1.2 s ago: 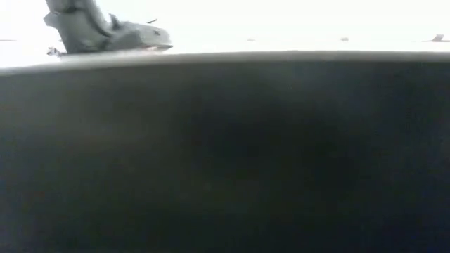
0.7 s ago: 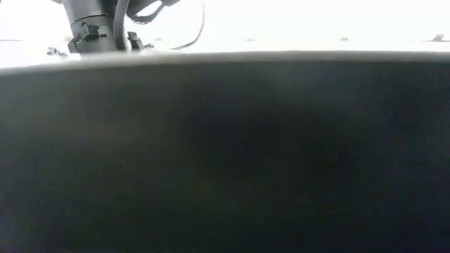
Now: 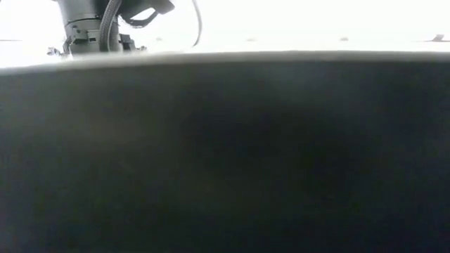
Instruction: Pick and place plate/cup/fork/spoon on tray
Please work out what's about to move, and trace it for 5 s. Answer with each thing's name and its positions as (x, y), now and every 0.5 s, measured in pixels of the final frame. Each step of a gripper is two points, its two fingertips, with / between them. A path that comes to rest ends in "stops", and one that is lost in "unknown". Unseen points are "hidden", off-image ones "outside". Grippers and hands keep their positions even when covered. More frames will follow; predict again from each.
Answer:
left gripper: (98, 118)/(104, 115) (89, 116)/(102, 112) (110, 99)/(123, 95) (139, 78)/(150, 75) (186, 55)/(192, 54) (195, 63)/(208, 59) (184, 49)/(189, 46) (134, 41)/(152, 28) (109, 50)/(124, 39) (93, 62)/(98, 58) (100, 53)/(102, 51)
right gripper: outside outside outside outside outside (347, 25)/(357, 15) (355, 23)/(361, 16) stops

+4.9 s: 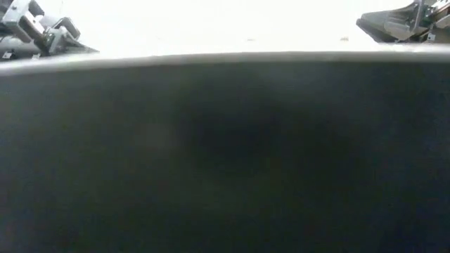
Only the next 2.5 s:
left gripper: (97, 53)/(100, 51) (110, 51)/(112, 49) stops

